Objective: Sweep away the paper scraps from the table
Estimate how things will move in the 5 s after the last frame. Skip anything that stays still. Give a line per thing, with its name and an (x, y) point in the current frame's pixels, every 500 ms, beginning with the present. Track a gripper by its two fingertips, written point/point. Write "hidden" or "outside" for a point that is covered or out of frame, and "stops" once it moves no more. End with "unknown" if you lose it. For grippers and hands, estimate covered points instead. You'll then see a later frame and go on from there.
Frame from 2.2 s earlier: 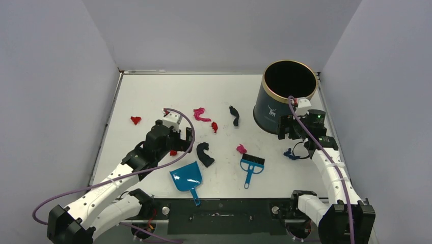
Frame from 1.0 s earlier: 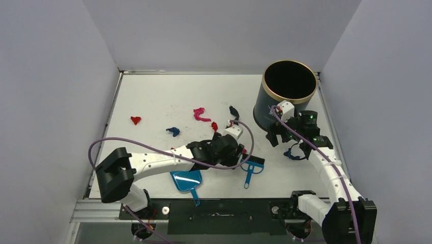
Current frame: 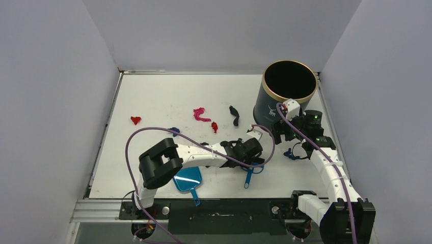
blue hand brush: (251, 169) (251, 169) (250, 164) (239, 148) (227, 141) (230, 147) (232, 147) (235, 143) (237, 135) stops
robot's left gripper: (241, 157)/(247, 161) (241, 159)/(243, 161) (240, 159)/(241, 160) (226, 143)/(227, 143) (216, 135)/(217, 135) (220, 139)/(221, 139) (222, 142)/(222, 142) (220, 139)/(221, 140) (200, 150)/(209, 153) (212, 150)/(216, 151) (217, 144)/(219, 145)
robot's right gripper: (270, 133)/(287, 124) (270, 133)/(287, 124) (270, 133)/(287, 124) (265, 136)/(280, 125) (250, 131)/(262, 120) (235, 138)/(244, 127) (233, 145)/(237, 136) (235, 142)/(235, 141) (244, 129)/(244, 128) stops

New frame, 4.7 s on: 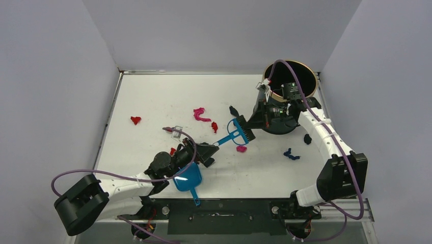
blue hand brush: (238, 132) (237, 134) (232, 155) (228, 165) (225, 165) (225, 164) (225, 165) (204, 155) (181, 144) (155, 134) (137, 133)
robot's left gripper: (215, 146)/(218, 146) (218, 144)/(219, 144) (215, 151)/(216, 151) (209, 165)/(210, 166) (209, 163)/(210, 164) (211, 163)/(212, 166) (213, 164)/(214, 166) (212, 163)/(213, 164) (195, 153)/(197, 154) (144, 146)/(146, 145) (134, 146)/(136, 145)
robot's right gripper: (244, 127)/(244, 126) (244, 129)/(244, 128) (239, 141)/(242, 125) (232, 161)/(229, 144) (234, 161)/(233, 158) (234, 162)/(233, 159) (234, 162)/(233, 159) (233, 162)/(232, 159) (229, 149)/(232, 137) (208, 175)/(212, 161) (196, 181)/(201, 169)

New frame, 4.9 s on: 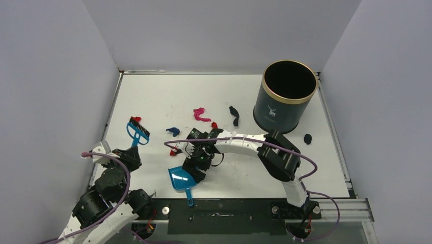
blue hand brush: (137, 133) (139, 133) (139, 133) (141, 133) (146, 132) (148, 132) (151, 132) (151, 132) (151, 132) (156, 132) (176, 133)
blue dustpan: (184, 181) (180, 180) (180, 180) (201, 179) (214, 173) (214, 173) (214, 173) (214, 173) (215, 172) (223, 163) (241, 136)
robot's left gripper: (134, 146)/(136, 145) (136, 146)/(138, 145) (136, 145)/(138, 144) (138, 145)/(140, 144) (142, 144)/(144, 143) (144, 144)/(145, 143) (146, 143)/(148, 142) (146, 143)/(148, 142) (147, 143)/(149, 142) (148, 142)/(150, 142) (164, 141)/(166, 140)
robot's right gripper: (197, 181)/(201, 169) (191, 179)/(198, 166) (189, 174)/(193, 167) (201, 169)/(201, 167) (221, 157)/(223, 151) (239, 166)/(242, 151) (239, 173)/(241, 155) (235, 182)/(234, 164) (233, 178)/(233, 170) (240, 169)/(241, 164) (265, 139)/(266, 134)

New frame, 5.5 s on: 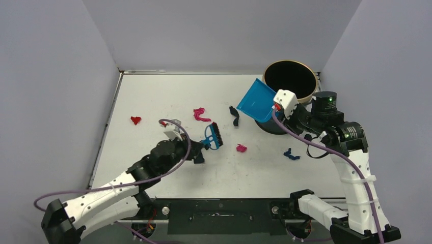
blue hand brush: (211, 137) (274, 150) (314, 154) (298, 156) (262, 158) (229, 154) (213, 137) (217, 143) (237, 146) (249, 145) (231, 129)
blue dustpan: (261, 103) (265, 95) (266, 95) (265, 98) (262, 110) (261, 128) (270, 155) (270, 165) (266, 164) (261, 162) (259, 161)
small pink paper scrap: (241, 148) (241, 148) (241, 148) (241, 148) (239, 148) (237, 148) (237, 148) (237, 148) (243, 152) (256, 157) (258, 157)
dark blue paper scrap: (291, 155) (291, 155) hidden (285, 155) (264, 153) (245, 152) (244, 152) (244, 152) (248, 157) (258, 164) (260, 163)
robot's left gripper: (202, 144)/(203, 144) (267, 153)/(269, 153) (308, 154)/(310, 154) (292, 157)/(294, 157) (250, 157)/(252, 156) (220, 156)/(222, 157) (206, 139)/(208, 140) (218, 139)/(220, 140) (237, 142)/(239, 143) (247, 146)/(248, 146) (228, 122)/(229, 123)
robot's right gripper: (280, 121)/(283, 116) (282, 118)/(286, 113) (281, 118)/(286, 113) (281, 121)/(285, 116) (277, 125)/(281, 121) (284, 141)/(286, 136) (292, 164)/(293, 159) (292, 170)/(293, 165) (288, 170)/(289, 166) (283, 170)/(284, 166) (280, 168)/(281, 164)

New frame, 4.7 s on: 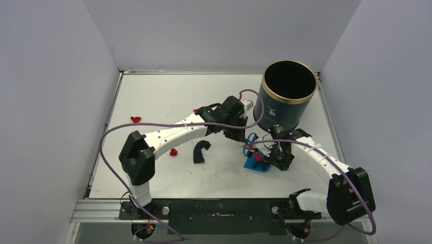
blue hand brush: (250, 144) (220, 121) (209, 120) (218, 129) (232, 130) (226, 127) (235, 142) (235, 148) (211, 139) (200, 148) (200, 139)
blue dustpan: (259, 161) (259, 161) (259, 160) (259, 160) (257, 160) (257, 159) (256, 159) (255, 156) (254, 148) (248, 134) (250, 96)
curved pink paper scrap: (200, 115) (200, 115) (203, 117) (214, 126) (232, 141) (240, 147) (248, 152) (254, 153) (253, 146) (248, 133) (252, 93)
small pink paper scrap: (258, 157) (258, 157) (258, 156) (257, 156) (255, 156) (254, 155) (255, 157) (257, 156) (256, 148) (253, 134) (256, 95)
dark blue paper scrap: (260, 164) (259, 163) (259, 163) (258, 163) (257, 163) (255, 162) (256, 162) (257, 160) (255, 154) (251, 141) (251, 104)
oblong red paper scrap: hidden (215, 127) (215, 128) (223, 137) (235, 153) (241, 159) (247, 159) (250, 157) (246, 150) (240, 136) (241, 97)
robot's left gripper: (242, 139)/(244, 140) (219, 112)/(221, 112) (206, 116)/(208, 117) (220, 130)/(222, 131) (237, 140)/(238, 141) (218, 120)/(220, 120) (224, 141)/(226, 142) (233, 138)/(234, 138) (204, 136)/(206, 136) (192, 147)/(194, 148) (190, 141)/(192, 142)
robot's right gripper: (281, 169)/(282, 164) (280, 168)/(281, 164) (280, 168)/(281, 164) (280, 167)/(281, 163) (277, 168)/(278, 164) (276, 167)/(278, 162) (276, 167)/(278, 163) (276, 166)/(277, 162) (275, 160)/(276, 155) (271, 146)/(272, 141) (269, 115)/(272, 111)

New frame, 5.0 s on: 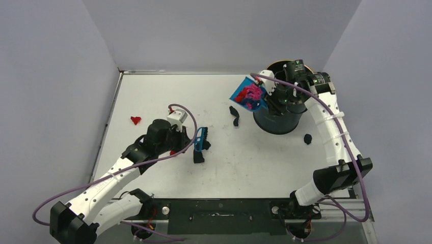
blue hand brush: (200, 139) (199, 137) (199, 135) (199, 135) (198, 135) (191, 134) (173, 132) (162, 145) (181, 149) (199, 140) (216, 131)
blue dustpan: (250, 95) (279, 67) (302, 73) (312, 68) (321, 61) (301, 45) (255, 123) (247, 160) (240, 161) (243, 154) (247, 147)
curved pink paper scrap: (252, 92) (279, 65) (301, 70) hidden hidden hidden hidden hidden hidden hidden hidden
small pink paper scrap: (256, 94) (284, 67) hidden hidden hidden hidden hidden hidden hidden hidden hidden
dark blue paper scrap: (251, 102) (278, 73) (303, 78) hidden hidden hidden hidden hidden hidden hidden hidden
oblong red paper scrap: (241, 96) (270, 66) (295, 71) hidden hidden hidden hidden hidden hidden hidden hidden
round red paper scrap: (173, 152) (173, 152) (173, 152) (173, 152) (173, 152) (173, 152) (173, 152) (173, 152) (189, 150) (209, 147) (230, 143)
curved black paper scrap: (200, 151) (200, 151) (200, 151) (200, 151) (200, 151) (200, 151) (200, 151) (200, 151) (200, 151) (215, 145) (231, 139)
robot's left gripper: (190, 141)/(192, 142) (190, 140)/(191, 140) (189, 139)/(191, 140) (188, 138)/(190, 139) (188, 138)/(190, 139) (182, 137)/(184, 137) (166, 134)/(168, 134) (159, 142)/(161, 143) (178, 146)/(180, 146) (203, 141)/(205, 142) (220, 137)/(221, 137)
robot's right gripper: (270, 113)/(272, 109) (293, 88)/(298, 85) (323, 88)/(328, 85) (325, 84)/(327, 79) (335, 78)/(337, 72) (320, 71)/(325, 66) (276, 136)/(278, 131) (270, 167)/(270, 162) (261, 164)/(262, 160) (258, 165)/(259, 160) (263, 160)/(265, 156)

